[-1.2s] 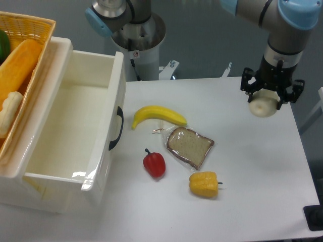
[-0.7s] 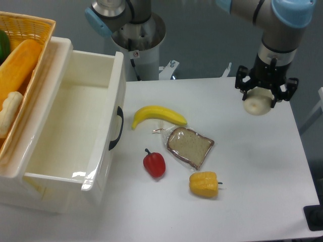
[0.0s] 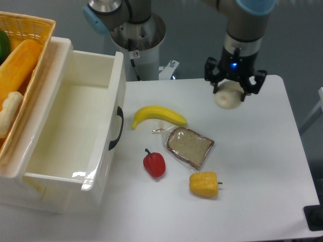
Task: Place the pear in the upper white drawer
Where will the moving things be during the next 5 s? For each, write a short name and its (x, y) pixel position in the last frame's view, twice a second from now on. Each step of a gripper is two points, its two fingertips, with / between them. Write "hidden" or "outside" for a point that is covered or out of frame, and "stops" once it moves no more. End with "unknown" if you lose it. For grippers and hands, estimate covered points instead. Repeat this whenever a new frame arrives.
pale pear: (229, 96) (194, 100) (161, 99) (129, 95) (99, 92) (79, 96) (81, 109) (83, 121) (59, 151) (55, 158) (55, 159)
gripper: (228, 97)/(225, 96) (197, 101)/(193, 100) (161, 102)/(158, 101) (127, 95)/(124, 94) (94, 92)/(90, 90) (81, 96)/(75, 94) (87, 115)/(80, 112) (95, 121)/(69, 107) (98, 121)/(68, 105) (125, 110)/(92, 98) (182, 106)/(147, 98)

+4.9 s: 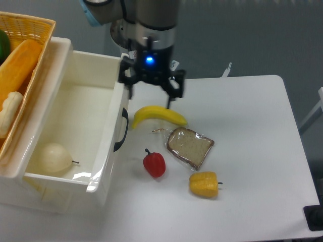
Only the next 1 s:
gripper: (165, 107)/(130, 99) (230, 104)/(197, 95) (269, 115)/(239, 104)

